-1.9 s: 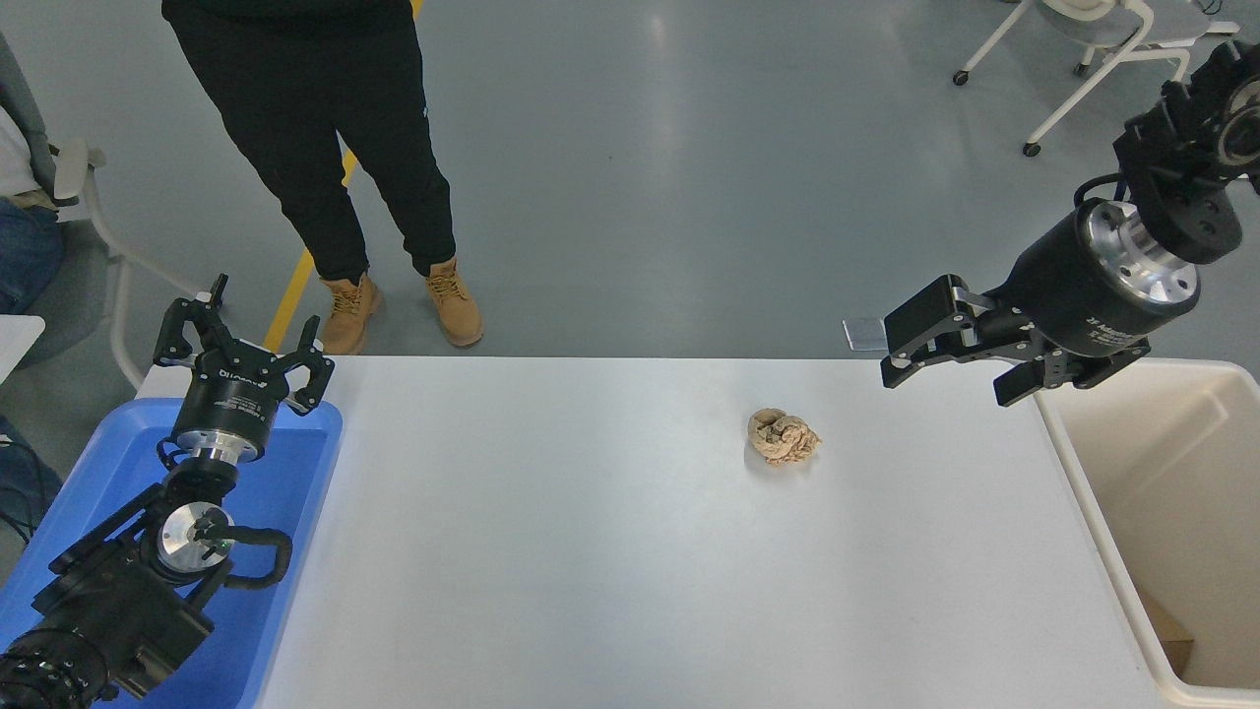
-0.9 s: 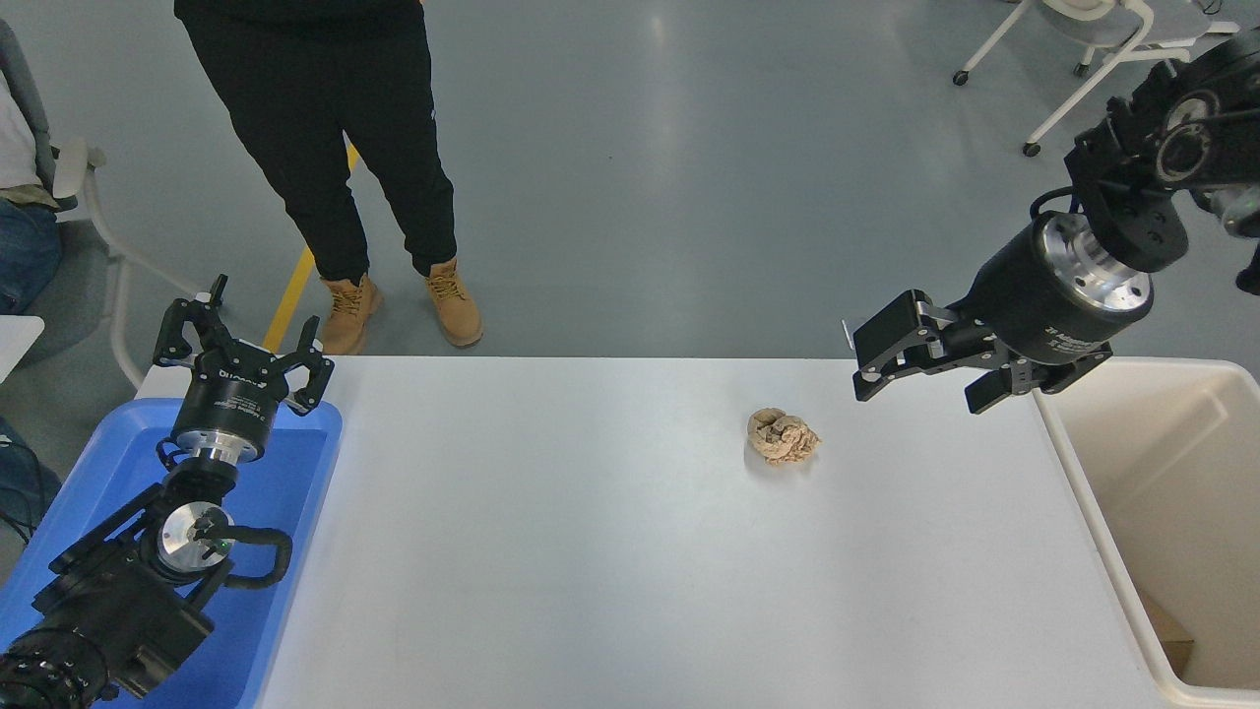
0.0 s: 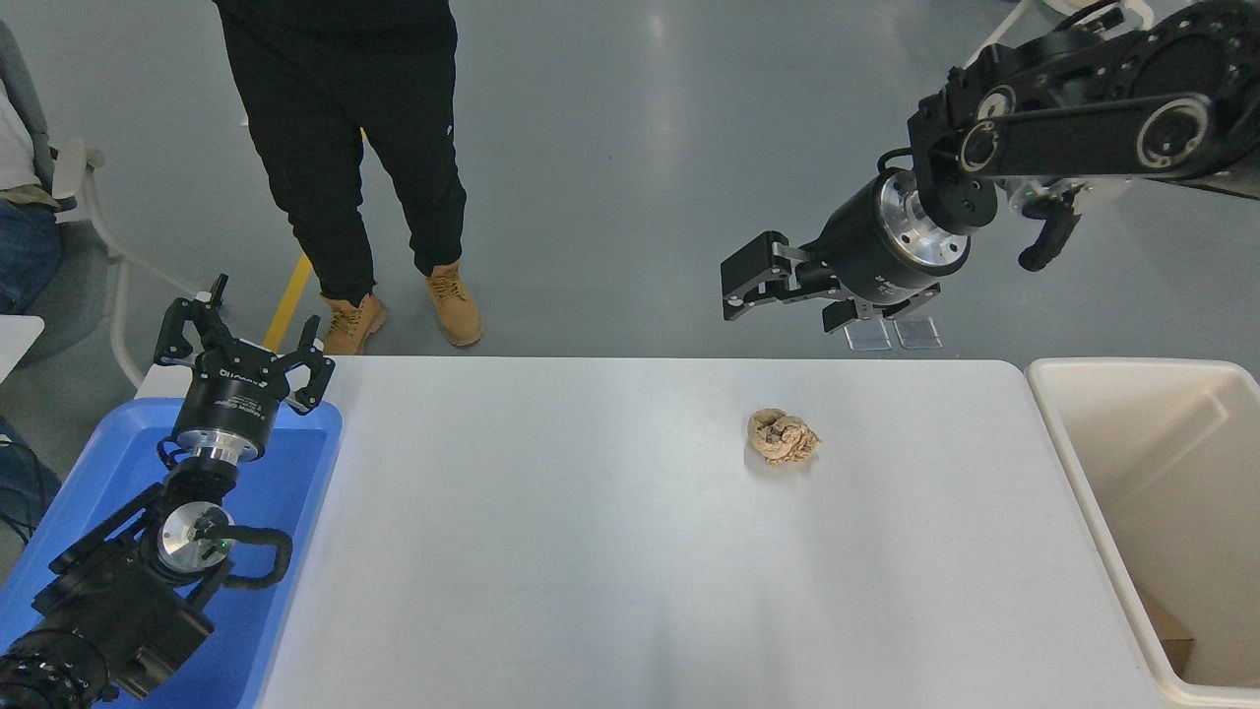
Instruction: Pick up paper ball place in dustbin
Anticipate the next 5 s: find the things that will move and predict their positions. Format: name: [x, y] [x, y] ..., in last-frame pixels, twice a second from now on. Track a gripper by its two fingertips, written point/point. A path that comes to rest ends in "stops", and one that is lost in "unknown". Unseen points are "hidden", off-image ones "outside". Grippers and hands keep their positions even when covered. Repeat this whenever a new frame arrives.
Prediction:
crumpled brown paper ball: [784, 437] [784, 437] [784, 437] [784, 437] [784, 437] [784, 437] [784, 437] [784, 437] [782, 436] [771, 428] [771, 394]
robot's right gripper: [734, 312]/[826, 325] [679, 249]/[763, 259] [739, 271]/[810, 291] [782, 350]/[848, 373] [799, 395]/[863, 420] [786, 406]/[846, 438] [782, 407]/[840, 441] [781, 413]/[837, 444] [788, 424]/[815, 437] [794, 434]/[794, 434] [760, 403]/[760, 403]

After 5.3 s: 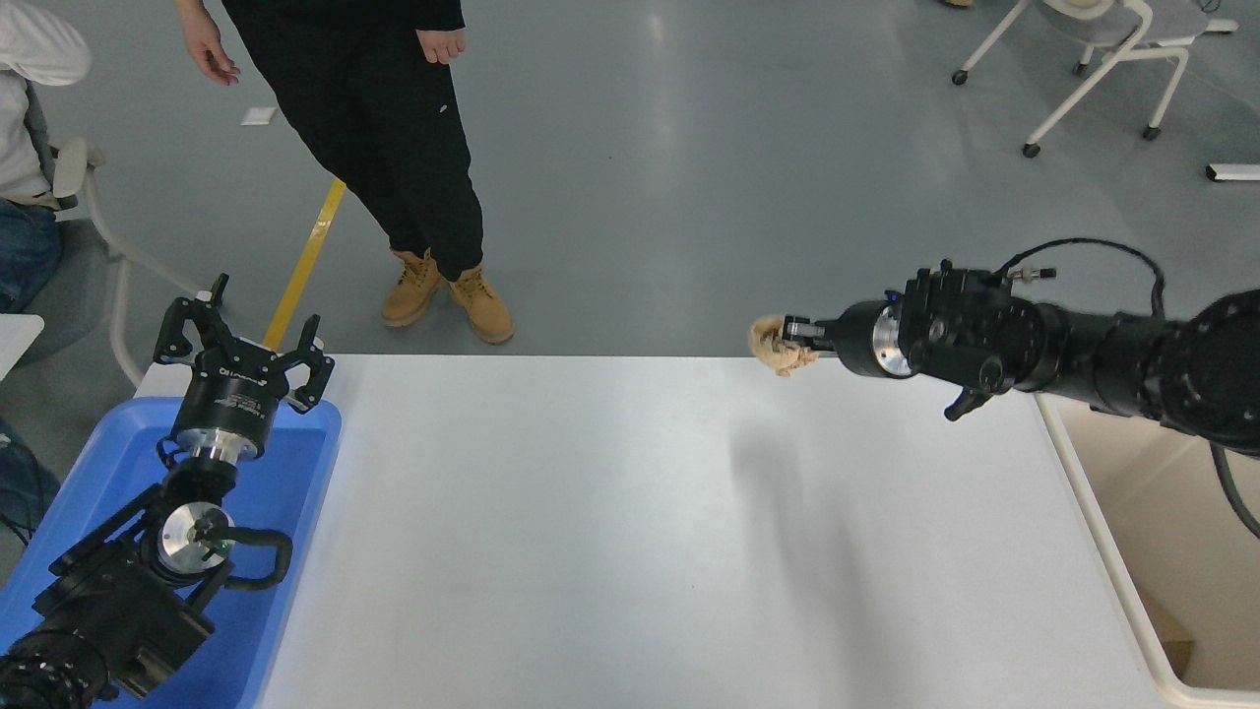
crumpled brown paper ball: [784, 345] [856, 214] [908, 187] [1082, 184] [1215, 264] [1248, 415] [1189, 518] hidden hidden hidden hidden
robot's right gripper: [798, 340]/[798, 340] [871, 203]/[871, 203] [927, 173]/[927, 173] [1103, 177]/[1103, 177] [1243, 274]/[1243, 274] outside [1235, 443]/outside [1222, 428]/outside [1168, 303]/[1227, 359] [1025, 192]/[1089, 235] [926, 234]/[1000, 263]

